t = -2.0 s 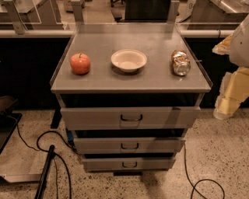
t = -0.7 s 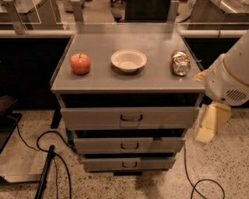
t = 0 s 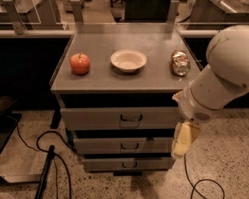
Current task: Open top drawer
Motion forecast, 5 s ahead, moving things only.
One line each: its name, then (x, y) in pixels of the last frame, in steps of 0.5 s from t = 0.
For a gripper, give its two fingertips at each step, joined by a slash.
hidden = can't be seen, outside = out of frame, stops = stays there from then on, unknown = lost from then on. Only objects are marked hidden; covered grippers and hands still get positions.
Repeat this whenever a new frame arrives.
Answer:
gray drawer with black handle: (131, 116) (131, 116) (131, 116) (131, 116) (131, 116) (131, 116) (131, 116) (131, 116) (131, 116) (131, 118) (131, 121)
robot gripper with yellow fingers: (174, 97)/(176, 156) (169, 101)/(172, 157) (163, 106)/(165, 161) (147, 110)/(150, 160) (138, 112)/(139, 159) (134, 114)/(135, 158) (134, 115)/(134, 158) (133, 113)/(134, 154) (132, 113)/(134, 156) (133, 116)/(135, 160) (135, 121)/(137, 163)

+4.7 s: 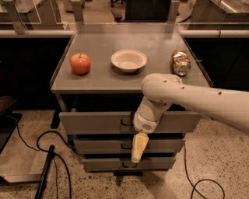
gray drawer with black handle: (131, 119) (131, 123) (131, 124) (131, 124) (131, 125) (131, 125) (131, 125) (131, 126) (132, 129) (132, 132) (132, 133)
robot gripper with yellow fingers: (133, 117)/(135, 161) (136, 123)/(138, 165) (138, 127)/(139, 170) (139, 131)/(140, 176) (140, 134)/(141, 183) (134, 129)/(135, 176) (128, 124)/(128, 169) (129, 128)/(130, 173) (133, 132)/(134, 179) (135, 136)/(137, 183) (138, 138)/(139, 187)

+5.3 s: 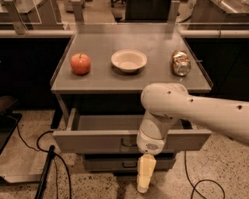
gray drawer with black handle: (132, 133) (132, 137) (133, 139) (133, 139) (133, 139) (133, 139) (133, 138) (133, 139) (133, 140) stops
robot gripper with yellow fingers: (140, 140)/(142, 190) (143, 146)/(148, 197) (146, 150)/(152, 197) (145, 141)/(151, 196) (143, 141)/(147, 195) (139, 144)/(142, 197) (136, 147)/(136, 197) (138, 150)/(138, 197) (140, 153)/(141, 197) (141, 155)/(144, 197) (142, 156)/(146, 197)

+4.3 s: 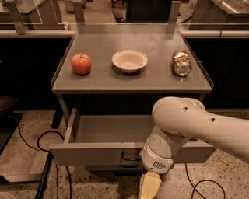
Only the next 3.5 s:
robot gripper with yellow fingers: (141, 154)/(144, 197) (142, 156)/(145, 197) (142, 157)/(147, 197) (142, 157)/(147, 197) (140, 155)/(143, 197) (137, 154)/(139, 197) (132, 157)/(136, 197) (132, 161)/(136, 197)

